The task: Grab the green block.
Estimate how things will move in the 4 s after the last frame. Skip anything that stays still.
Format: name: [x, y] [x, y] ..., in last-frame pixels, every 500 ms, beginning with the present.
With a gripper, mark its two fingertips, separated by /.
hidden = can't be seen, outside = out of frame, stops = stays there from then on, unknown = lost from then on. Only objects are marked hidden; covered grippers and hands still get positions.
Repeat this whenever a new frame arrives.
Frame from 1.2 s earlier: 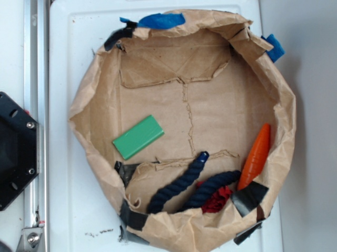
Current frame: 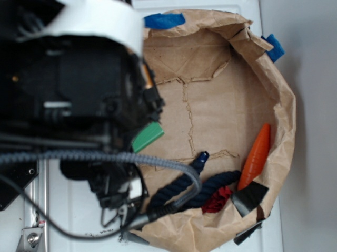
black robot gripper: [108, 66]/[113, 171] [130, 83]/[133, 171] [144, 88]/[147, 157] [138, 97]/[143, 152] [124, 108]/[138, 157] [120, 121]/[139, 160] [126, 130]/[140, 150] [126, 129]/[138, 150] [125, 129]/[137, 150]

